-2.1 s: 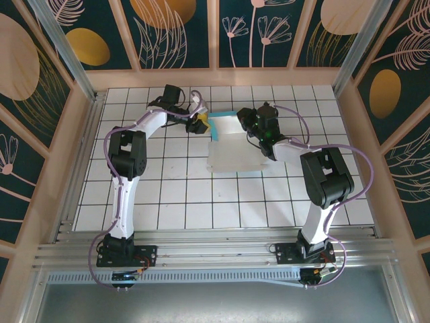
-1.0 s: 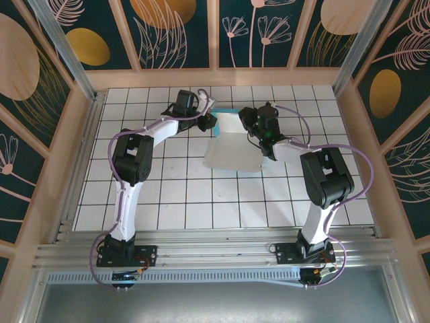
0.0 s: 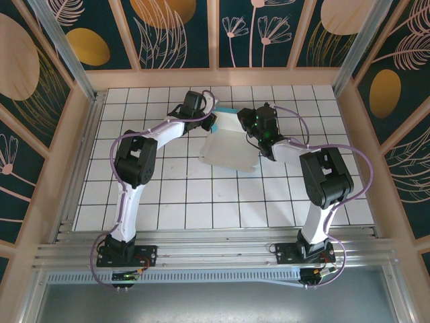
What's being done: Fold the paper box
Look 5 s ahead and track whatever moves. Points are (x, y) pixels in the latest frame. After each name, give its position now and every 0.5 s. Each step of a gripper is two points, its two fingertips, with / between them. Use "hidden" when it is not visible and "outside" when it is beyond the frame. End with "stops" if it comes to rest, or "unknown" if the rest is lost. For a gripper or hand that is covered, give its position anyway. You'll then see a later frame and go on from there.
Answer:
robot's left gripper: (212, 118)/(213, 118) (214, 121)/(215, 122) (213, 121)/(213, 121) (207, 124)/(214, 127) (199, 106)/(209, 105) (205, 113)/(212, 109) (209, 114)/(214, 111) stops
robot's right gripper: (240, 112)/(240, 114) (239, 112)/(240, 114) (239, 113)/(240, 114) (237, 114)/(238, 116) (240, 116)/(241, 118) (240, 116)/(241, 118) (241, 116)/(244, 123) (263, 104)/(272, 111) (260, 111)/(268, 117) (255, 115)/(260, 119) (256, 115)/(260, 118)

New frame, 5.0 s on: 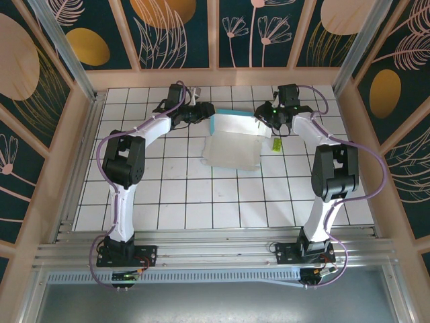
small green block: (277, 144) (277, 144) hidden hidden hidden hidden hidden hidden hidden hidden (289, 141)
robot's right gripper: (256, 115)/(260, 118) (259, 116)/(266, 121) (267, 139)/(273, 144) (264, 135)/(270, 141) (263, 131)/(269, 137) (269, 132)/(277, 139) (262, 132)/(270, 137) (261, 129)/(268, 135) (258, 128)/(266, 133) (255, 126)/(261, 130) (253, 130)/(257, 132)

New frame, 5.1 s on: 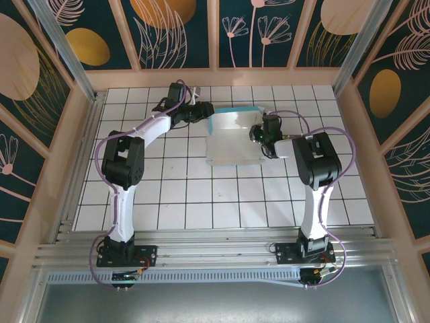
robot's right gripper: (253, 130)/(257, 132) (250, 130)/(254, 131) (251, 124)/(260, 127) (271, 118)/(285, 119) (264, 121)/(272, 121) (264, 123)/(266, 124) (258, 125)/(260, 126) (254, 132)/(257, 132) (253, 140)/(261, 141) (272, 121)/(289, 123) (274, 131)/(285, 125)

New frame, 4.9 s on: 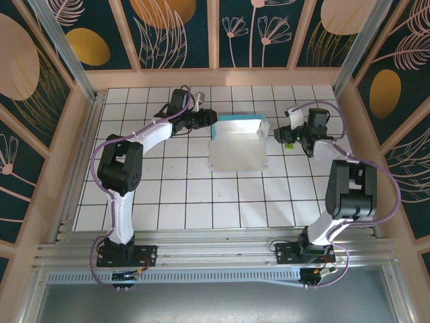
blue and white paper box: (239, 143) (237, 144) (237, 143) (238, 142) (237, 136) (231, 127) (227, 123) (226, 127) (225, 132) stops
robot's left gripper: (211, 120)/(217, 119) (211, 120)/(217, 118) (211, 119)/(217, 118) (211, 119)/(217, 118) (211, 120)/(217, 118) (211, 120)/(217, 118) (212, 122)/(218, 120) (200, 106)/(209, 103) (187, 111)/(198, 108) (195, 120)/(205, 115) (196, 118)/(204, 112)
robot's right gripper: (276, 130)/(288, 125) (267, 132)/(274, 124) (259, 135)/(265, 128) (256, 129)/(260, 125) (258, 122)/(260, 122) (255, 117)/(256, 117) (247, 117)/(249, 117) (248, 117)/(249, 117) (245, 120)/(245, 120) stops

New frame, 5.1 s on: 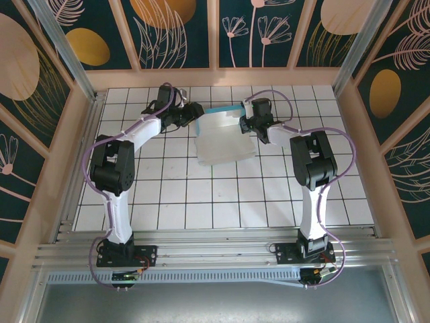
blue and white paper box: (223, 135) (223, 134) (224, 134) (224, 134) (224, 134) (225, 133) (226, 131) (227, 129) (227, 126) stops
robot's right gripper: (243, 120)/(244, 120) (241, 122)/(245, 121) (241, 121)/(246, 119) (246, 124)/(250, 123) (250, 118)/(253, 117) (245, 117)/(248, 115) (242, 116)/(244, 114) (239, 109)/(241, 108) (236, 106)/(239, 105) (234, 105)/(239, 103) (231, 114)/(245, 103)

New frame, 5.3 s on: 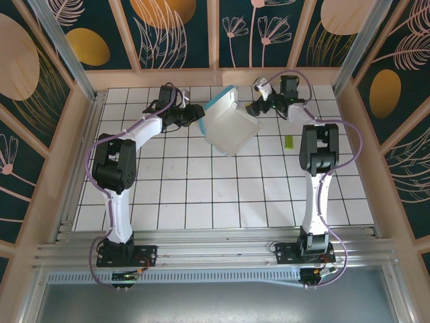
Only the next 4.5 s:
robot's left gripper: (199, 118)/(204, 114) (199, 118)/(204, 115) (199, 117)/(204, 114) (200, 118)/(205, 115) (200, 119)/(205, 115) (198, 119)/(206, 114) (192, 77)/(206, 76) (202, 91)/(219, 95) (207, 101)/(218, 104) (210, 108)/(216, 111)
robot's right gripper: (245, 105)/(255, 92) (245, 98)/(252, 86) (240, 98)/(245, 87) (238, 99)/(242, 91) (231, 100)/(233, 93) (226, 112)/(229, 105) (235, 104)/(243, 93) (235, 115)/(245, 105) (233, 122)/(244, 111) (238, 122)/(250, 111)

